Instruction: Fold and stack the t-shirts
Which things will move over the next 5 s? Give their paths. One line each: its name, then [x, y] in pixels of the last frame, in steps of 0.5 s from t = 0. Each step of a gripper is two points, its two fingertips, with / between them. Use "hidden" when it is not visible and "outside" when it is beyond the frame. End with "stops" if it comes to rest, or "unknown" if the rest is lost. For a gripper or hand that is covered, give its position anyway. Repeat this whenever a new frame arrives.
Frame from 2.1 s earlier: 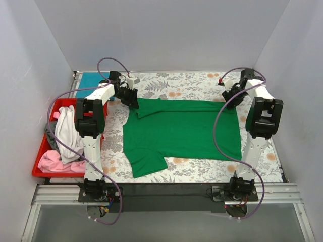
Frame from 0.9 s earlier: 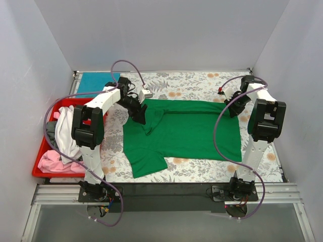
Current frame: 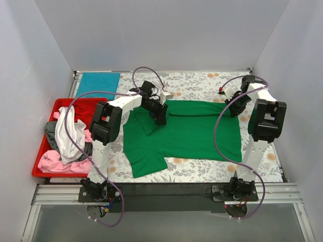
green t-shirt: [180, 132] [180, 132] [180, 132] [179, 129] [178, 123] stops
robot's left gripper: [164, 122]/[166, 124] [151, 110]/[155, 114] [137, 107]/[144, 108] [134, 104]/[140, 105] [132, 95]/[142, 97] [127, 118]/[134, 125] [126, 128]/[134, 135] [126, 131]/[133, 138] [130, 145]/[133, 152] [132, 146]/[135, 152] [131, 152]/[132, 153]
robot's right gripper: [232, 116]/[232, 116] [234, 112]/[237, 108] [230, 111]/[232, 110] [231, 109]/[233, 107] [225, 101]/[235, 91] [231, 136]/[235, 128] [232, 147]/[235, 142] [231, 148]/[233, 143] [233, 144]/[233, 144] stops

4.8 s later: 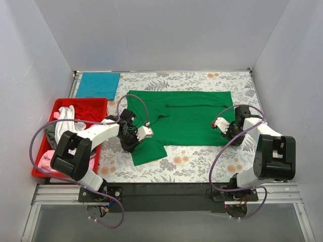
green t-shirt: [178, 122] [178, 125] [180, 119] [182, 115] [182, 115] [182, 114] [182, 114] [182, 114] [182, 114] [182, 114] [182, 118]
robot's left gripper: [132, 151]/[132, 152] [130, 145]/[130, 146] [133, 122]/[133, 123] [133, 115]/[134, 115] [135, 113]/[135, 114] [139, 109]/[140, 110] [138, 106]/[140, 109] [122, 121]/[128, 124] [124, 125]/[132, 127] [126, 130]/[130, 131] [127, 132]/[128, 132]
robot's right gripper: [233, 144]/[233, 144] [238, 145]/[238, 145] [238, 129]/[238, 129] [237, 118]/[237, 118] [235, 117]/[235, 117] [235, 117]/[235, 117] [234, 121]/[237, 115] [237, 127]/[245, 122] [232, 134]/[240, 131] [234, 132]/[243, 129] [238, 131]/[238, 131]

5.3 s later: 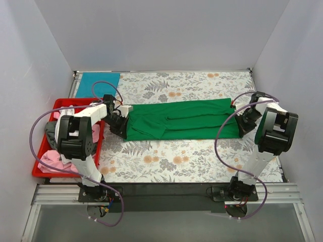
robot's left gripper: [125, 138]/[126, 138] [126, 128]/[130, 129] [130, 128]/[135, 129] [131, 129]/[136, 129] [131, 129]/[137, 129] [131, 132]/[137, 131] [133, 130]/[136, 130] [135, 127]/[135, 127] [138, 115]/[138, 115] [141, 109]/[141, 108] [144, 111]/[144, 110]
robot's right gripper: [241, 136]/[241, 136] [229, 122]/[236, 118] [174, 129]/[179, 127] [156, 138]/[162, 138] [155, 142]/[161, 143] [155, 142]/[159, 142] [157, 141]/[157, 141] [158, 139]/[158, 139] [162, 131]/[162, 131] [164, 124]/[164, 124] [166, 124]/[166, 124]

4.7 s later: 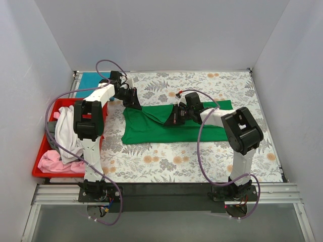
robot's left gripper: [142, 109]/[142, 109] [143, 112]/[144, 112] [140, 117]/[141, 117] [137, 122]/[138, 122] [135, 131]/[136, 131] [140, 119]/[143, 119] [175, 125]/[177, 125] [176, 126]/[178, 126] [165, 123]/[168, 124] [148, 133]/[151, 134] [145, 124]/[147, 125]
robot's right gripper: [164, 124]/[164, 124] [166, 124]/[166, 124] [167, 124]/[167, 124] [167, 127]/[167, 127] [167, 133]/[167, 133] [176, 124]/[178, 124] [216, 123]/[216, 123] [220, 117]/[222, 116] [224, 117]/[227, 116] [217, 106]/[219, 105] [221, 120]/[222, 119]

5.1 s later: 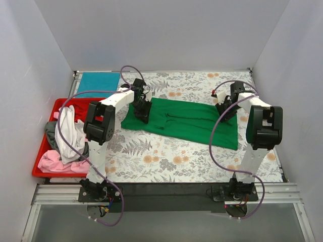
green t-shirt: [182, 121] [179, 120] [179, 121] [176, 131] [176, 130] [175, 126] [174, 122] [174, 119] stops
robot's left gripper: [145, 122]/[148, 122] [143, 91]/[148, 92] [147, 97]/[152, 98] [147, 112]/[152, 113] [152, 108]/[156, 108] [161, 97]/[165, 97] [153, 81]/[163, 84] [145, 99]/[153, 113] [153, 153]/[152, 162] [153, 157]/[152, 166] [155, 158]/[155, 159]
robot's right gripper: [221, 122]/[222, 121] [202, 137]/[203, 136] [202, 141]/[203, 141] [181, 172]/[182, 171] [175, 123]/[176, 121] [185, 113]/[186, 112] [187, 109]/[192, 104] [188, 115]/[193, 98] [192, 166]/[191, 159] [193, 167]/[192, 160] [191, 161]/[191, 161]

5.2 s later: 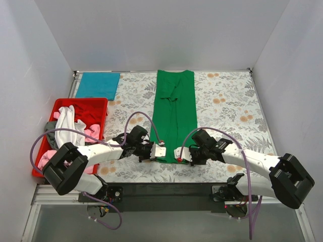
green t-shirt: [174, 119] [174, 120] [174, 113] [174, 107] [174, 105] stops
robot's left gripper: [156, 158]/[155, 160] [153, 159]/[153, 161] [156, 132]/[157, 133] [158, 111]/[158, 113] [158, 104]/[158, 105] [158, 101]/[158, 102] [157, 96]/[158, 101] [150, 86]/[154, 93] [160, 120]/[163, 119] [154, 126]/[157, 123] [148, 113]/[150, 120]
robot's right gripper: [191, 162]/[191, 162] [190, 161]/[190, 161] [191, 140]/[191, 140] [191, 118]/[191, 118] [189, 108]/[189, 108] [188, 105]/[188, 105] [189, 105]/[190, 99] [190, 97]/[192, 92] [182, 123]/[182, 122] [188, 128]/[189, 128] [192, 123]/[195, 117]

